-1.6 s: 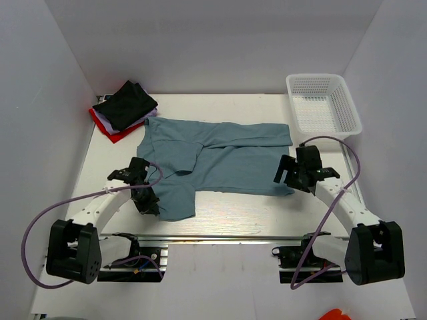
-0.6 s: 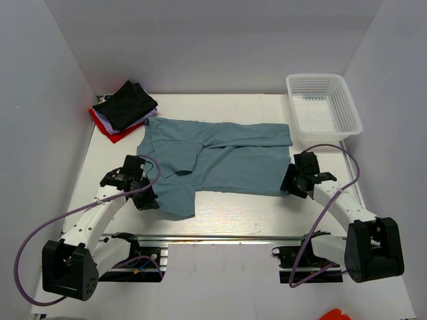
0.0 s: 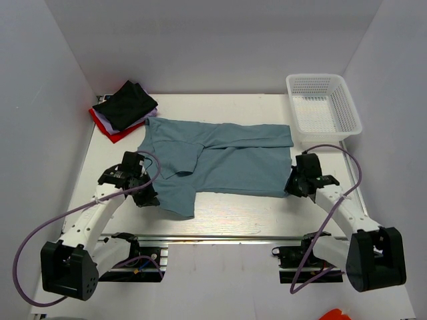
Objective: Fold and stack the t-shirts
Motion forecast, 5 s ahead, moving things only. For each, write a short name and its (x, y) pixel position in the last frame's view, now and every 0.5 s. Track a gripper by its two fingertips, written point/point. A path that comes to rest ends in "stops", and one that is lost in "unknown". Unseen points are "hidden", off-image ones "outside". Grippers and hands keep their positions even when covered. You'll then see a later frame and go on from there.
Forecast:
blue-grey t-shirt: (211, 161) (212, 157) (214, 152) (216, 148) (216, 144) (216, 144) (222, 144) (232, 151) (231, 162) (228, 161) (227, 161)
robot's left gripper: (158, 203)/(158, 203) (170, 167)/(170, 167) (169, 132)/(169, 132) (163, 119)/(163, 119) (158, 119)/(166, 116) (158, 119)/(175, 112) (170, 138)/(185, 131) (208, 108)/(220, 108) (221, 103)/(233, 105) (221, 103)/(233, 106) (202, 109)/(217, 112)
robot's right gripper: (287, 190)/(287, 190) (280, 179)/(280, 179) (282, 153)/(282, 153) (287, 142)/(287, 142) (282, 138)/(286, 139) (261, 136)/(279, 137) (257, 157)/(274, 159) (223, 212)/(234, 202) (197, 221)/(199, 207) (193, 199)/(201, 185) (225, 181)/(243, 175)

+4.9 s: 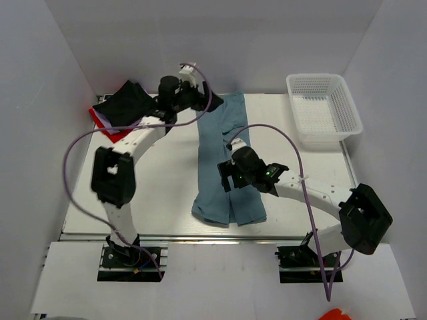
robot's left gripper: (208, 98)/(223, 101) (181, 191)/(193, 190) (195, 213)/(198, 213) (202, 218)/(205, 219) (192, 202)/(209, 207) (201, 211)/(213, 215) (184, 204)/(204, 209) (198, 207)/(214, 211) (206, 213)/(215, 215) (206, 223)/(207, 223) (210, 222)/(210, 222)
robot's right gripper: (222, 183)/(240, 176) (223, 185)/(241, 178) (227, 210)/(240, 201) (237, 204)/(254, 198) (244, 199)/(262, 195) (250, 204)/(270, 201) (252, 203)/(271, 201) (253, 202)/(273, 200) (254, 206)/(273, 205) (251, 213)/(263, 213) (256, 221)/(256, 221)

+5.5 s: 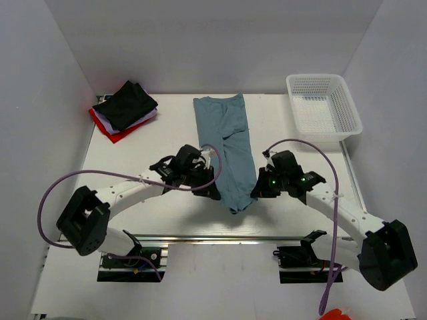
blue-grey t-shirt: (225, 152) (225, 145) (226, 138) (226, 135) (225, 134) (222, 131) (222, 131) (222, 131) (222, 131) (221, 139) (221, 155)
robot's left gripper: (219, 197)/(220, 197) (212, 167)/(212, 167) (209, 146)/(209, 146) (208, 134)/(209, 134) (205, 133)/(205, 133) (205, 125)/(205, 125) (194, 119)/(207, 115) (189, 150)/(204, 148) (196, 164)/(202, 164) (199, 172)/(199, 172) (199, 173)/(199, 173)
robot's right gripper: (252, 195)/(252, 195) (253, 165)/(253, 165) (251, 144)/(251, 144) (248, 129)/(248, 129) (244, 126)/(244, 126) (241, 123)/(241, 123) (236, 115)/(249, 114) (239, 151)/(252, 151) (246, 160)/(250, 161) (248, 165)/(248, 165) (257, 172)/(257, 172)

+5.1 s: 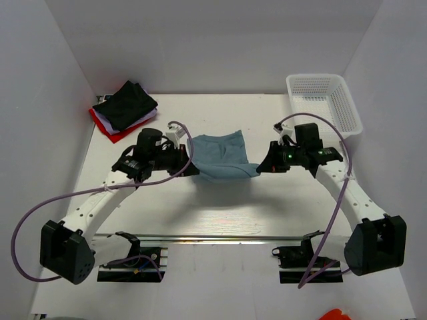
blue-grey t-shirt: (222, 157) (224, 155) (223, 144) (221, 132) (222, 121) (223, 123) (222, 147) (220, 171) (221, 175) (221, 174) (218, 182)
robot's left gripper: (199, 171)/(199, 171) (198, 155)/(198, 155) (192, 135)/(192, 135) (195, 120)/(195, 120) (198, 102)/(198, 102) (203, 116)/(203, 116) (201, 165)/(201, 165) (194, 162)/(194, 162) (194, 152)/(194, 152) (190, 161)/(190, 161) (191, 161)/(191, 161)
robot's right gripper: (257, 170)/(257, 170) (253, 144)/(253, 144) (246, 122)/(246, 122) (245, 117)/(245, 117) (244, 102)/(244, 102) (243, 115)/(243, 115) (241, 170)/(241, 170) (249, 171)/(249, 171) (251, 171)/(251, 171) (253, 180)/(253, 180) (249, 174)/(249, 174)

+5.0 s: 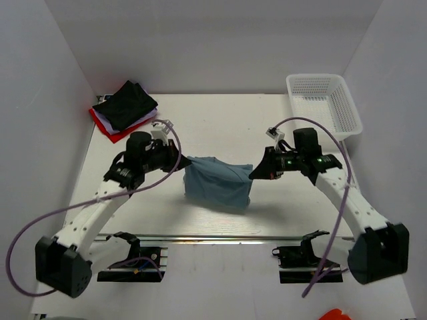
blue-grey t-shirt: (218, 182) (219, 178) (221, 170) (221, 169) (221, 169) (223, 167) (223, 167) (220, 170) (220, 171) (220, 171) (224, 171)
robot's left gripper: (190, 161)/(190, 161) (196, 149)/(196, 149) (186, 142)/(203, 137) (197, 136)/(213, 134) (201, 145)/(213, 141) (195, 136)/(209, 134) (215, 157)/(226, 158) (207, 175)/(219, 176) (190, 161)/(207, 160) (186, 179)/(204, 175) (195, 177)/(206, 175)
robot's right gripper: (249, 176)/(249, 176) (251, 165)/(251, 165) (246, 147)/(260, 150) (237, 144)/(247, 144) (234, 150)/(242, 156) (237, 137)/(246, 139) (236, 166)/(243, 168) (237, 178)/(243, 184) (243, 167)/(251, 164) (246, 174)/(256, 172) (246, 174)/(257, 173)

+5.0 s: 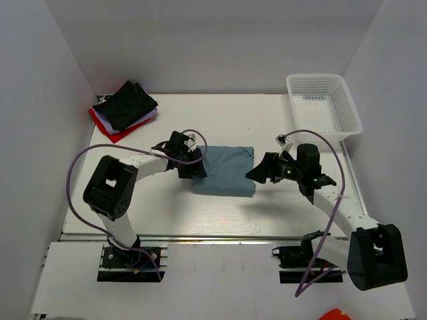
blue-grey t-shirt: (223, 171) (232, 171) (222, 138) (175, 106) (145, 86) (135, 95) (129, 105) (127, 111) (126, 112) stops
robot's left gripper: (195, 177)/(206, 175) (209, 173)/(212, 173) (201, 134)/(204, 134) (165, 99)/(169, 99) (135, 81)/(139, 80) (117, 83)/(121, 82) (102, 113)/(106, 111) (102, 126)/(111, 121) (92, 121)/(110, 110) (93, 99)/(113, 93) (106, 113)/(123, 109)
robot's right gripper: (246, 174)/(257, 173) (247, 175)/(258, 174) (250, 172)/(263, 170) (249, 162)/(263, 161) (248, 157)/(261, 157) (243, 159)/(254, 158) (242, 160)/(252, 159) (241, 160)/(251, 158) (240, 162)/(250, 161) (238, 162)/(247, 162) (237, 159)/(245, 160)

